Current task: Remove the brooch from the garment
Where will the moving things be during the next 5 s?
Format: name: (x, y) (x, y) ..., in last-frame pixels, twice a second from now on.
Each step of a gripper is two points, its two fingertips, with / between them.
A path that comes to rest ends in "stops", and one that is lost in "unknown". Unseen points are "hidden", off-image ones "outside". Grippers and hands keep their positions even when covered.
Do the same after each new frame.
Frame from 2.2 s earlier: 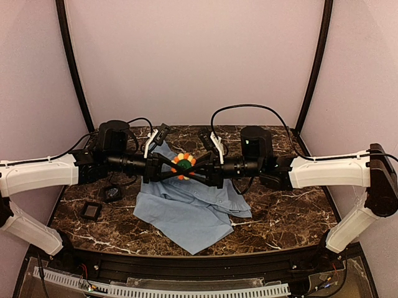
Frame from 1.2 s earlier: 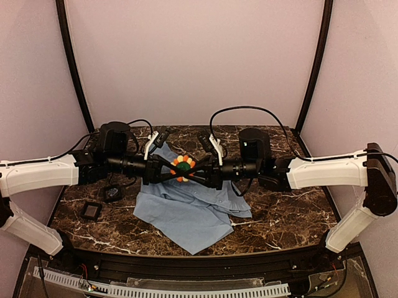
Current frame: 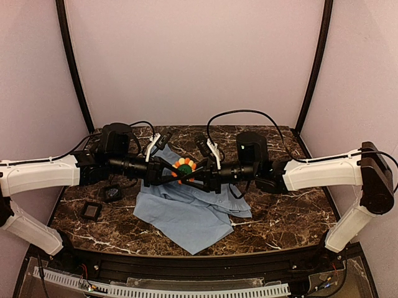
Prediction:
right gripper: (180, 179)/(180, 181) (180, 178)/(180, 180) (180, 177)/(180, 179) (181, 176)/(181, 179) (182, 175)/(182, 178) (183, 174)/(183, 176) (187, 173)/(187, 175) (194, 171)/(194, 174) (202, 165)/(199, 173) (205, 166)/(200, 177) (200, 178)/(196, 188)

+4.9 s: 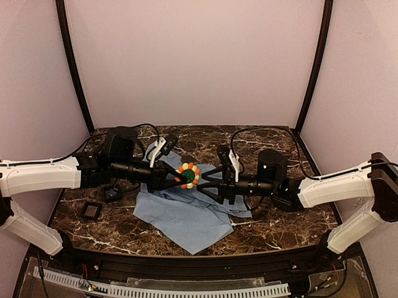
orange and yellow flower brooch: (187, 176) (187, 175) (188, 176) (190, 176) (189, 170) (188, 169) (186, 167) (185, 166) (184, 165) (185, 165) (187, 171)
left gripper: (187, 179)/(187, 181) (187, 179)/(187, 181) (188, 179)/(188, 181) (189, 180)/(189, 182) (189, 177)/(189, 178) (187, 174)/(187, 176) (184, 172)/(184, 174) (182, 170)/(182, 172) (180, 169)/(180, 171) (180, 169)/(180, 171) (183, 175)/(183, 177)
right gripper: (201, 175)/(197, 188) (195, 184)/(195, 187) (194, 184)/(194, 186) (193, 182)/(193, 185) (191, 177)/(191, 179) (189, 176)/(189, 178) (187, 175)/(186, 177) (186, 173)/(183, 178) (191, 170)/(181, 183) (204, 160)/(193, 179) (201, 167)/(195, 178)

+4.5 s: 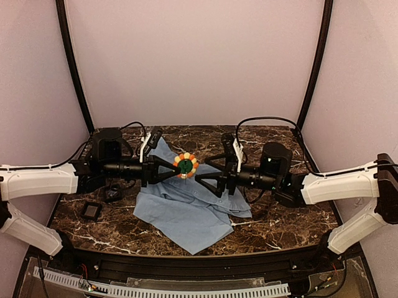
orange and yellow flower brooch: (185, 165) (188, 172) (189, 176) stops
left gripper: (181, 169)/(181, 171) (183, 175)/(183, 177) (184, 179)/(184, 181) (184, 178)/(185, 182) (182, 175)/(186, 184) (182, 174)/(185, 183) (181, 172)/(184, 181) (181, 171)/(183, 181) (181, 172)/(183, 181) (182, 175)/(184, 181) (184, 178)/(184, 180)
right gripper: (205, 160)/(195, 178) (201, 167)/(195, 178) (197, 173)/(195, 178) (194, 174)/(194, 177) stops

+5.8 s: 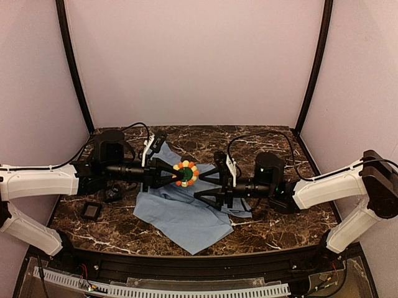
orange and yellow flower brooch: (185, 173) (187, 177) (188, 180) (190, 181) (191, 182) (192, 183) (192, 184) (192, 188) (193, 192) stops
left gripper: (183, 175)/(183, 178) (185, 178)/(185, 180) (186, 181)/(186, 183) (188, 182)/(188, 184) (188, 183)/(188, 186) (189, 184)/(189, 186) (190, 185)/(190, 187) (190, 188)/(190, 191) (191, 192)/(191, 195) stops
right gripper: (198, 176)/(193, 195) (197, 175)/(189, 196) (197, 176)/(188, 198) (196, 176)/(188, 198) (195, 177)/(186, 193) (195, 178)/(186, 191) (196, 179)/(186, 191) (196, 181)/(188, 195) (194, 185)/(186, 198) (189, 193)/(188, 197) (188, 195)/(187, 197)

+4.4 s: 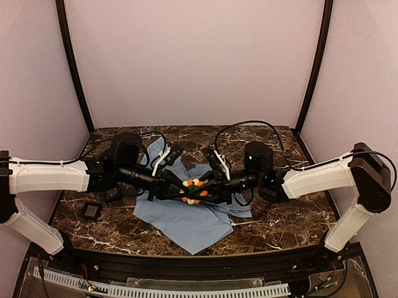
orange and yellow flower brooch: (193, 192) (193, 192) (192, 192) (193, 190) (194, 187) (195, 183) (196, 182) (196, 180) (195, 183) (194, 186) (194, 192)
left gripper: (191, 192)/(191, 195) (190, 193)/(190, 195) (190, 193)/(190, 195) (190, 191)/(190, 193) (191, 187)/(191, 190) (193, 184)/(193, 187) (193, 182)/(193, 185) (193, 181)/(193, 184) (192, 184)/(192, 187) (191, 187)/(191, 189) (192, 192)/(192, 194)
right gripper: (189, 193)/(188, 197) (188, 194)/(187, 197) (186, 195)/(186, 197) (185, 192)/(185, 195) (186, 189)/(186, 191) (187, 186)/(187, 188) (189, 184)/(189, 187) (190, 183)/(190, 186) (197, 182)/(197, 185) (200, 179)/(202, 190) (201, 183)/(207, 204)

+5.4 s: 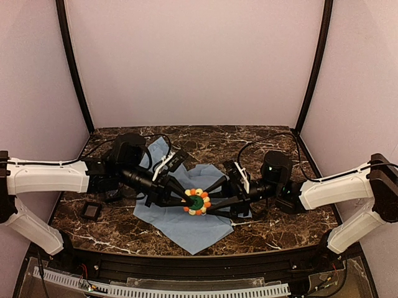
orange and yellow flower brooch: (196, 202) (193, 200) (189, 198) (187, 198) (187, 200) (188, 201) (188, 202) (188, 203) (188, 203) (188, 200) (189, 198)
left gripper: (193, 202)/(193, 204) (190, 197)/(191, 204) (187, 192)/(188, 203) (185, 190)/(186, 203) (186, 195)/(186, 202) (186, 199)/(186, 202) (187, 200)/(187, 202) (187, 201)/(187, 203) (187, 201)/(187, 203) (187, 198)/(187, 201) (188, 196)/(188, 199)
right gripper: (202, 193)/(206, 210) (199, 194)/(201, 207) (195, 195)/(195, 203) (193, 198)/(192, 202) (191, 200)/(191, 203) (194, 198)/(192, 208) (193, 196)/(189, 211) (188, 197)/(183, 208) (185, 198)/(179, 207) (184, 199)/(180, 205) (183, 200)/(182, 203)

